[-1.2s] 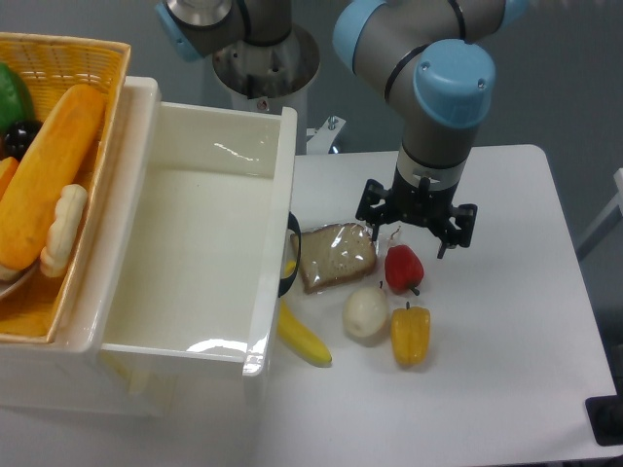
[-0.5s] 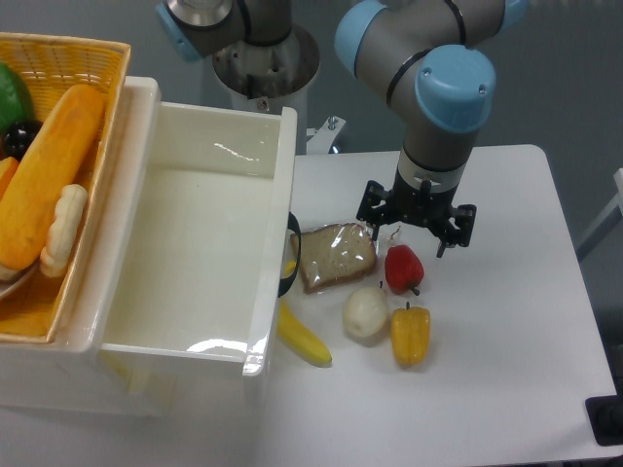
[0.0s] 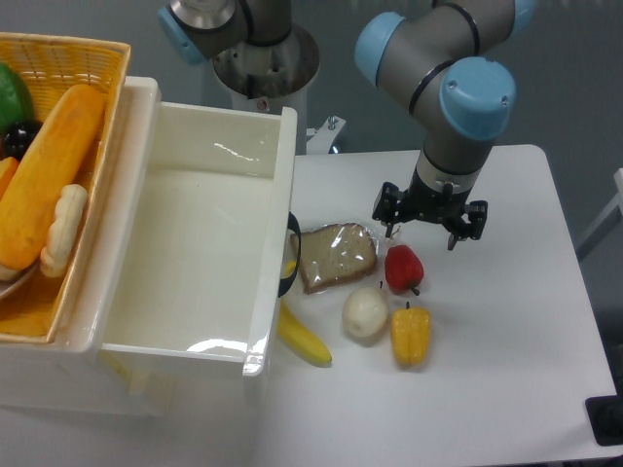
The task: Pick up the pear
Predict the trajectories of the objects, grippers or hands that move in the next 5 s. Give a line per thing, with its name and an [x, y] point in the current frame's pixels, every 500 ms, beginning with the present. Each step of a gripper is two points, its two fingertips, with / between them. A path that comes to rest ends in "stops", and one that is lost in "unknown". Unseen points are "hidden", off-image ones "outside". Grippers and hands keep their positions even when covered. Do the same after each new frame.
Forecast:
pale white pear: [365, 312] [365, 312] [365, 312] [365, 312] [365, 312] [364, 312] [363, 312] [364, 312] [368, 311] [373, 306] [378, 301]
gripper: [449, 244]/[392, 232] [433, 275]/[377, 271] [410, 315]/[356, 306] [397, 316]/[345, 306] [391, 319]/[340, 308] [384, 317]/[334, 305] [386, 320]/[337, 306] [393, 319]/[344, 305] [395, 319]/[347, 303] [387, 317]/[356, 307] [393, 309]/[364, 299]

